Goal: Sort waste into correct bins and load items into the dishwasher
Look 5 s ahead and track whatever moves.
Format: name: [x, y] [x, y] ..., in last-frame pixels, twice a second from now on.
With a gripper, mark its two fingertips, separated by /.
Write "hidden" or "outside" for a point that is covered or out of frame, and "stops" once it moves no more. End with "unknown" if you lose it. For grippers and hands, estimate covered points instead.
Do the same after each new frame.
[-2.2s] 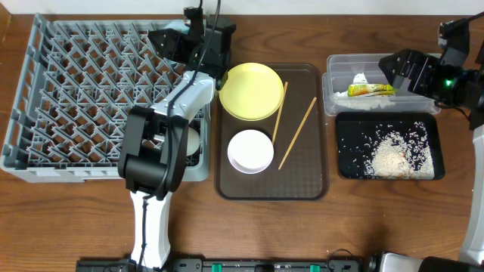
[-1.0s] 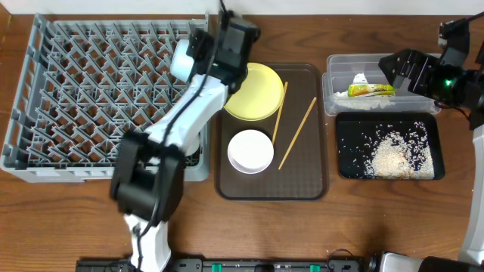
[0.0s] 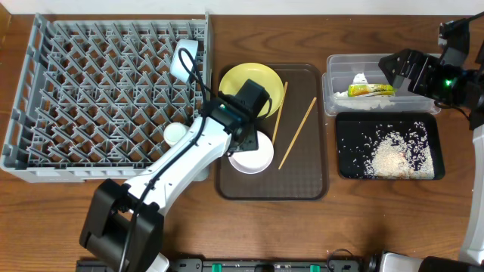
pale pink bowl: [250, 151] [254, 154] [256, 148] [237, 104] [168, 76] [160, 80] [163, 91] [174, 97] [179, 103] hidden hidden
robot's left gripper: [220, 145]/[246, 141] [226, 161]/[244, 160] [235, 162]/[237, 162] [209, 96]/[211, 96] [151, 73]/[152, 73] [149, 74]/[149, 74] [152, 89]/[153, 89] [155, 93]/[163, 94] [167, 98]/[186, 99] [205, 104]/[235, 102] [200, 118]/[228, 119]

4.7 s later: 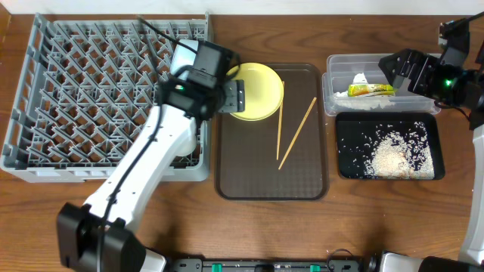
yellow plate: [251, 91] [251, 91] [251, 91] [251, 91] [251, 91] [251, 91] [251, 91] [252, 92] [261, 95] [277, 102] [277, 105]
wooden chopstick: [280, 121] [280, 121] [280, 121] [280, 121] [280, 121] [280, 121] [280, 121] [280, 121] [286, 124] [299, 133] [302, 134]
wooden chopstick: [297, 133] [297, 133] [297, 133] [297, 133] [297, 133] [297, 133] [297, 133] [297, 133] [297, 135] [299, 140] [302, 142]
robot's left gripper: [207, 97]/[238, 95] [195, 118]/[223, 121] [203, 101]/[226, 106] [196, 96]/[219, 99] [227, 101]/[249, 105] [244, 100]/[264, 100] [242, 116]/[257, 112] [241, 117]/[255, 110] [240, 123]/[253, 116] [247, 117]/[248, 116] [245, 101]/[247, 101]

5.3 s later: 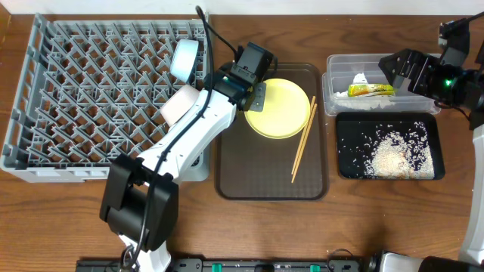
yellow plate: [278, 108] [278, 108] [282, 107] [287, 103] [281, 92] [254, 74] [203, 55] [158, 42] [136, 57] [141, 66] [149, 73]
wooden chopstick: [304, 143] [304, 143] [309, 144] [316, 146] stops
robot's left gripper: [243, 94]/[244, 94] [233, 105]/[259, 96] [237, 111]/[260, 103] [259, 106]/[261, 105] [246, 99]/[247, 99] [236, 59]/[237, 59] [184, 46]/[185, 46] [110, 38]/[111, 38] [92, 42]/[94, 42] [100, 47]/[102, 47] [107, 47]/[111, 48]

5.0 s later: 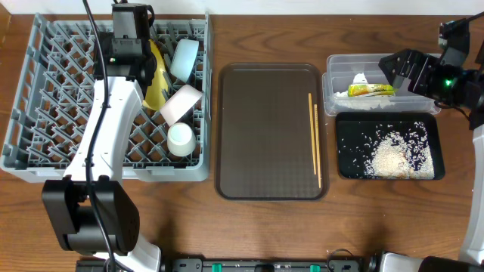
wooden chopstick: [312, 134] [312, 134] [312, 134] [312, 134] [312, 134] [311, 134] [306, 133] [301, 133] [296, 132] hidden [145, 113]
robot's left gripper: [107, 47]/[111, 48] [132, 52]/[148, 52] [251, 97]/[265, 97] [284, 119]/[301, 119] [296, 124]/[313, 126] [301, 127]/[317, 130] [300, 127]/[316, 130] [295, 125]/[304, 127] [292, 127]/[293, 127] [229, 87]/[230, 87] [145, 102]/[147, 102]

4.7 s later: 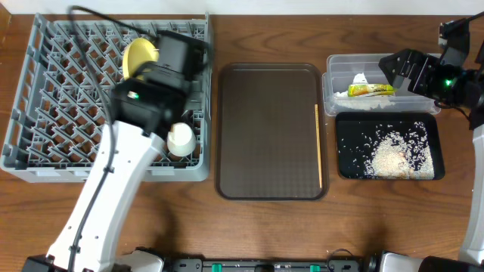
wooden chopstick: hidden [145, 113] [153, 118] [161, 122] stops
wooden chopstick: [318, 146] [318, 146] [318, 146] [318, 146] [318, 146] [318, 146] [318, 146] [308, 144] [254, 134] [201, 125] [147, 115]
robot's left gripper: [168, 87]/[170, 87] [144, 105]/[146, 105] [141, 101]/[157, 101] [248, 98]/[259, 98] [291, 123]/[303, 123] [298, 132]/[311, 133] [306, 134]/[319, 136] [309, 135]/[310, 136] [288, 126]/[289, 127] [162, 81]/[164, 81] [148, 103]/[149, 104]

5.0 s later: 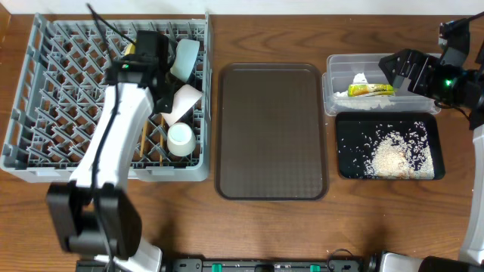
wooden chopstick: [147, 115] [161, 123] stops
robot's left gripper: [148, 103]/[149, 104] [146, 105]/[155, 106] [127, 93]/[163, 92] [128, 125]/[171, 126] [128, 125]/[172, 126] [128, 126]/[172, 126] [128, 125]/[172, 126] [128, 125]/[172, 126] [128, 125]/[172, 126] [128, 125]/[172, 126] [112, 119]/[158, 117]
robot's right gripper: [382, 62]/[415, 73] [382, 62]/[415, 73] [382, 62]/[415, 73] [382, 62]/[415, 73] [386, 62]/[421, 72] [332, 75]/[375, 56] [330, 147]/[371, 131] [330, 162]/[370, 148] stops

